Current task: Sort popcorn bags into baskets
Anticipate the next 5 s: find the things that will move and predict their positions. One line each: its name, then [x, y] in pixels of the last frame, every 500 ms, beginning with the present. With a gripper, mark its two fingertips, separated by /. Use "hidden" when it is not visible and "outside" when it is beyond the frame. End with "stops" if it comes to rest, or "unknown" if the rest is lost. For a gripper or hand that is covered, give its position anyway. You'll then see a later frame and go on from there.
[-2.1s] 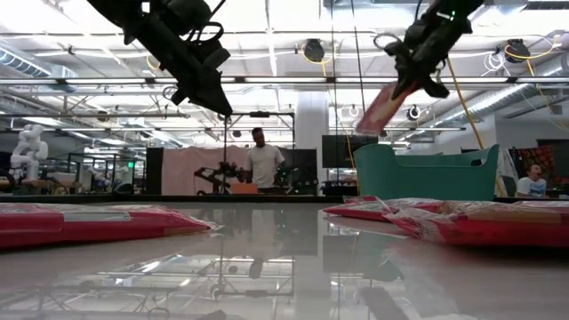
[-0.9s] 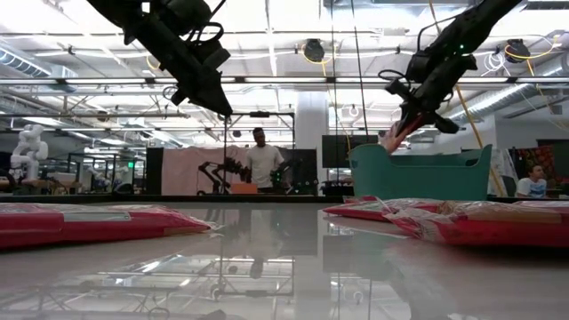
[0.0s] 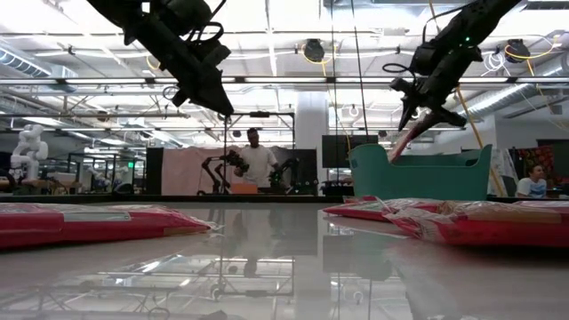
red popcorn bag: [91, 224] [91, 224] [91, 224] [91, 224] [91, 224] [92, 226] [131, 224] [222, 214] [247, 199] [252, 202] [251, 209]
robot's left gripper: [230, 114]/[232, 112] [216, 126]/[218, 124] [164, 144]/[167, 142] [103, 129]/[112, 117] [8, 124]/[4, 79] outside [35, 232]/[13, 227] [178, 195]/[178, 194] [232, 125]/[232, 125] [227, 131]/[228, 130] [193, 174]/[195, 172]
robot's right gripper: [401, 131]/[412, 138] [411, 104]/[422, 111] [407, 76]/[417, 84] [398, 63]/[406, 73] [395, 47]/[401, 60] [396, 28]/[400, 44] [397, 29]/[400, 44] [398, 30]/[402, 45] [389, 39]/[394, 55] [346, 20]/[348, 41] [350, 10]/[351, 34]

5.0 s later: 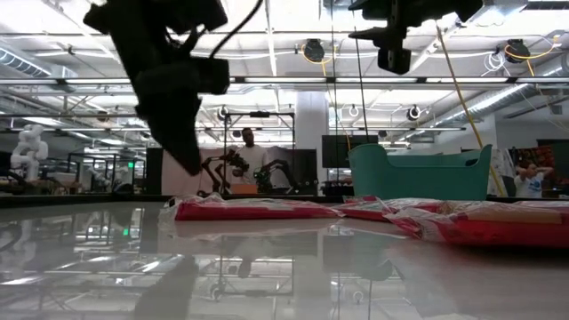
red popcorn bag: [251, 209] [267, 209] [276, 204] [274, 193] [271, 181] [289, 172] [304, 134] [305, 104] [302, 76] [300, 49] [295, 48]
robot's left gripper: [193, 174]/[195, 172] [199, 217]/[193, 221] [202, 206]/[202, 206] [214, 156]/[214, 156] [218, 153]/[218, 153] [232, 148]/[232, 148] [245, 120]/[246, 118] [216, 92]/[221, 87] [241, 37]/[247, 32] [269, 51]/[281, 55] [274, 54]/[280, 57]
robot's right gripper: [350, 10]/[351, 34] [351, 8]/[352, 33] [351, 21]/[353, 43] [357, 66]/[362, 87] [329, 109]/[334, 139] [325, 137]/[327, 161] [327, 109]/[327, 112] [335, 46]/[336, 48] [325, 42]/[326, 44] [318, 35]/[318, 37] [314, 36]/[315, 38]

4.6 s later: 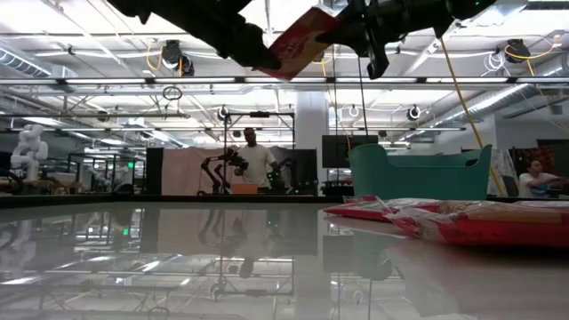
red popcorn bag: [300, 44] [294, 49] [276, 51] [255, 36] [234, 54] [212, 81] [219, 71] [238, 61] [293, 64] [357, 79] [384, 103]
robot's left gripper: [269, 58]/[280, 64] [276, 55]/[279, 56] [263, 58]/[264, 57] [243, 22]/[244, 20] [211, 64]/[212, 61] [189, 82]/[190, 80] [196, 71]/[196, 69] [213, 63]/[213, 60] [220, 69]/[230, 53] [215, 79]/[223, 72] [215, 80]/[222, 73]
robot's right gripper: [318, 36]/[318, 37] [312, 36]/[313, 39] [320, 28]/[325, 49] outside/[342, 24] outside [251, 3]/[255, 26] [244, 56]/[247, 70] [253, 64]/[253, 65] [314, 62]/[314, 63] [363, 73]/[364, 74] [398, 92]/[399, 93]

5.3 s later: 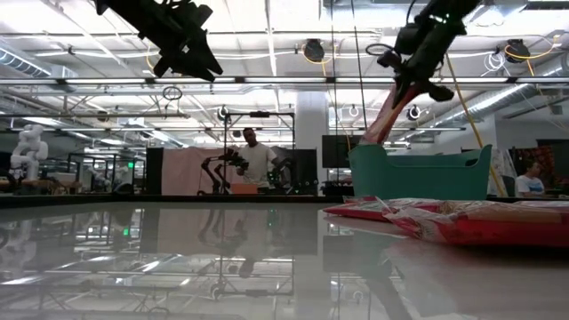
red popcorn bag: [387, 118] [400, 136] [418, 148] hidden hidden hidden hidden hidden hidden hidden hidden
red popcorn bag: [400, 204] [400, 204] [400, 204] [400, 204] [400, 204] [400, 204] [400, 204] [400, 204] [400, 204] [389, 204] [388, 204]
robot's left gripper: [215, 80]/[222, 73] [216, 79]/[222, 73] [216, 79]/[223, 72] [216, 79]/[223, 72] [215, 83]/[222, 76] [209, 90]/[215, 82] [202, 89]/[208, 78] [201, 82]/[206, 71] stops
robot's right gripper: [395, 109]/[396, 110] [399, 134]/[401, 135] [414, 147]/[426, 151] [416, 145]/[433, 149] [399, 83]/[413, 92] [381, 63]/[396, 81] [410, 116]/[433, 135] [465, 156]/[491, 164] [449, 189]/[480, 201] [436, 193]/[463, 209] [453, 211]/[465, 218]

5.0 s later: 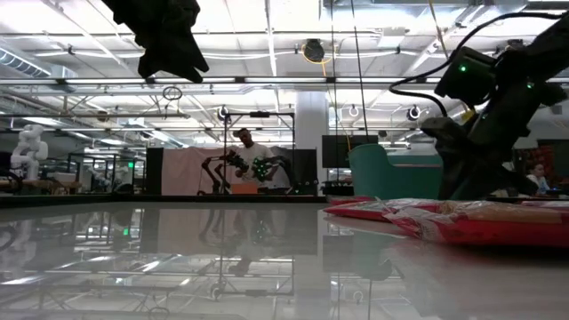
red popcorn bag: [388, 204] [377, 196] [366, 187] [373, 200] [373, 200] [354, 199] [338, 190] [340, 150] [342, 110] [344, 68] [345, 23]
robot's left gripper: [201, 82]/[207, 72] [220, 90]/[227, 82] [269, 140]/[287, 117] [282, 137]/[296, 117] [313, 159]/[317, 153] [318, 187]/[322, 183] [319, 168]/[322, 162] [272, 128]/[276, 123] [270, 94]/[273, 88] [284, 67]/[291, 40] [297, 53]/[299, 14]
robot's right gripper: [453, 211]/[465, 218] [405, 176]/[405, 176] [403, 161]/[403, 161] [423, 169]/[423, 169] [415, 186]/[425, 195] [380, 188]/[400, 210] [369, 191]/[370, 192] [355, 160]/[355, 160] [352, 117]/[352, 117] [369, 54]/[369, 54] [366, 17]/[366, 18]

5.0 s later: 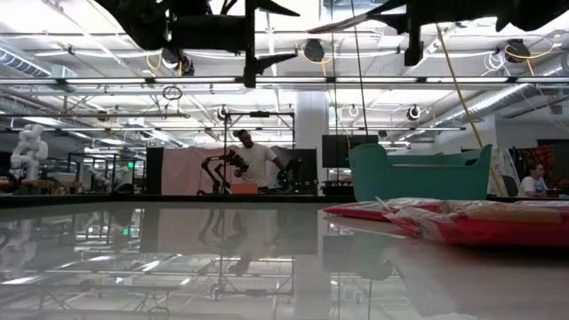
red popcorn bag: [345, 23] [328, 38] [315, 37] [298, 28] [277, 29] [277, 18] [278, 6] [279, 12] [278, 9] [335, 60] [352, 60]
robot's left gripper: [297, 53]/[299, 14] [305, 54]/[305, 31] [302, 43]/[303, 39] [272, 38]/[272, 35] [236, 27]/[236, 24] outside [230, 12]/[230, 8] [234, 11]/[234, 7] [237, 9]/[237, 5] [244, 44]/[248, 18] [239, 57]/[246, 35]
robot's right gripper: [366, 17]/[366, 18] [350, 31]/[350, 31] [347, 38]/[347, 39] [366, 25]/[368, 38] outside/[366, 13] outside/[339, 12] outside/[333, 8] [316, 2]/[318, 19] [317, 7]/[317, 8] [331, 12]/[331, 12] [352, 23]/[352, 23]

